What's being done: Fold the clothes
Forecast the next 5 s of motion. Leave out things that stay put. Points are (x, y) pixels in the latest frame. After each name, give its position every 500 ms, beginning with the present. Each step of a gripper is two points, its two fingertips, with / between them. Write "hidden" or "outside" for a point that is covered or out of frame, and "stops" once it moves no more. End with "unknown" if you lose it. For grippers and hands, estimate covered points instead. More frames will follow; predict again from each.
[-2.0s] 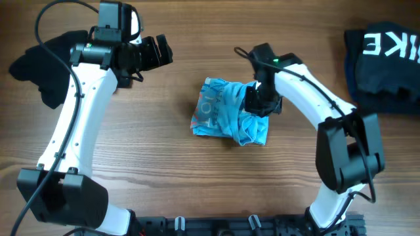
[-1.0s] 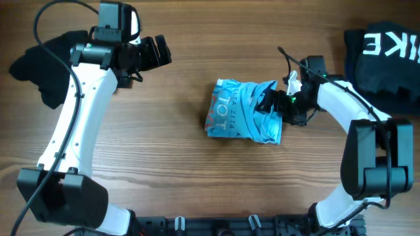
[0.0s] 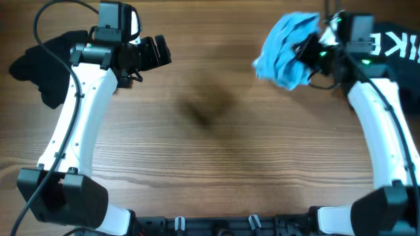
blue printed t-shirt: (289, 50) (370, 17) (406, 15) (392, 34) (395, 44) (396, 49) stops
robot's left gripper: (137, 63)/(168, 53) (137, 63)/(168, 52) (137, 61)/(168, 51) (137, 57)/(168, 47) (137, 56)/(168, 46) (138, 56)/(169, 47) (134, 51)/(167, 41) (102, 96)/(142, 87) (102, 102)/(142, 94) (102, 102)/(142, 94) (83, 111)/(126, 104)
robot's right gripper: (300, 45)/(302, 46) (413, 6)/(413, 8) outside (418, 35)/(417, 37) outside/(412, 88) outside outside (409, 50)/outside (410, 46)/(417, 70) (412, 55)/outside outside

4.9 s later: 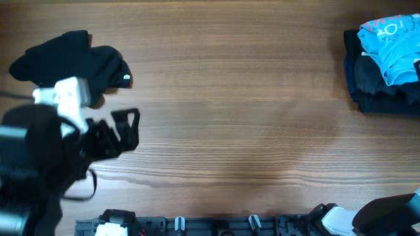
robot's left gripper: (95, 118)/(136, 110) (82, 74)/(128, 83) (110, 110)/(147, 118) (124, 124)/(155, 129) stops
robot's right gripper: outside outside outside outside outside outside (378, 53)/(412, 69) (315, 112)/(353, 103) (292, 126)/(335, 104) (285, 123)/(326, 104) (294, 120)/(335, 109)

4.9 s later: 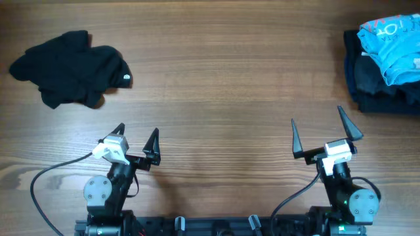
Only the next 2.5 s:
robot's right gripper: (294, 119)/(337, 107) (294, 124)/(331, 116) stops

